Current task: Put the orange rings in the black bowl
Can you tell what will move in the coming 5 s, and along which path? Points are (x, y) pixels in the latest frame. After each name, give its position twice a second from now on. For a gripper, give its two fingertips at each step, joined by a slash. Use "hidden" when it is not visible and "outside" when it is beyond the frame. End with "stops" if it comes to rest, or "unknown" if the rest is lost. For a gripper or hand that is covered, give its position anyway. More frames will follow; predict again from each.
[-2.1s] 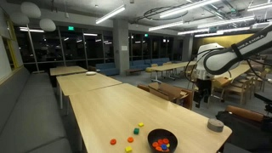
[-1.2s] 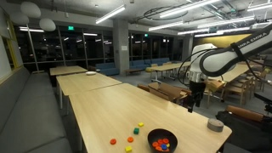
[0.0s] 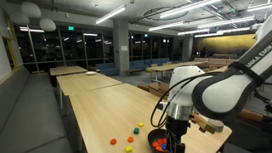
gripper: (168, 150)/outside outside outside outside outside outside outside outside outside outside outside

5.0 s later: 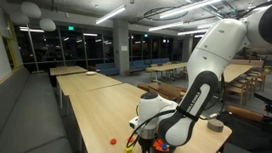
orange ring: hidden (147, 137) (154, 127) (160, 132) (161, 141) stops
gripper: outside (145, 133)/(145, 139) (153, 125)/(152, 130) (158, 130)/(158, 135) (160, 131)/(160, 140) (151, 129)/(150, 140) (140, 134)/(137, 144) (132, 137)/(128, 147) (131, 136)/(127, 145) (132, 133)/(129, 142) (133, 136)/(130, 144)

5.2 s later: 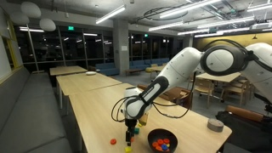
orange ring: (130, 139) (130, 139) (130, 139) (132, 128) (146, 119) (159, 124) (164, 133) (166, 139) (169, 144) (170, 146) (170, 146)
gripper: (132, 136)/(129, 145) (132, 138)/(130, 145) (131, 138)/(130, 143) (133, 127)/(132, 131) (147, 116)/(146, 120) (160, 122)/(160, 126) (164, 131)/(165, 135) (162, 134)/(163, 141) (152, 128)/(152, 137) (136, 132)/(134, 141) (125, 136)/(122, 146)

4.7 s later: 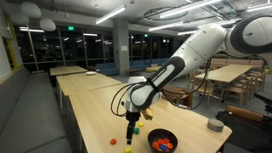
orange ring: (113, 142) (113, 142) (113, 142) (113, 142) (113, 142) (113, 142) (113, 142) (115, 139) (117, 136) (128, 130) (140, 122)
gripper: (132, 134)/(130, 143) (122, 138)/(120, 148) (118, 141)/(116, 151) (114, 138)/(112, 148) (114, 137)/(112, 147) (115, 136)/(113, 146) (115, 136)/(113, 146) (114, 138)/(113, 143) (117, 135)/(116, 140) (124, 124)/(123, 128) (138, 117)/(137, 121)

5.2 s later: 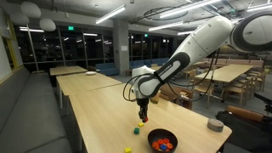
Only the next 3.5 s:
orange ring: (145, 119) (157, 126) (164, 134) (164, 139) (163, 143) stops
gripper: (145, 118)/(144, 122) (160, 124)/(160, 129) (164, 132)/(163, 137) (164, 131)/(161, 138) (164, 119)/(160, 126) (175, 103)/(173, 109) (190, 92)/(189, 98) (197, 89)/(196, 94)

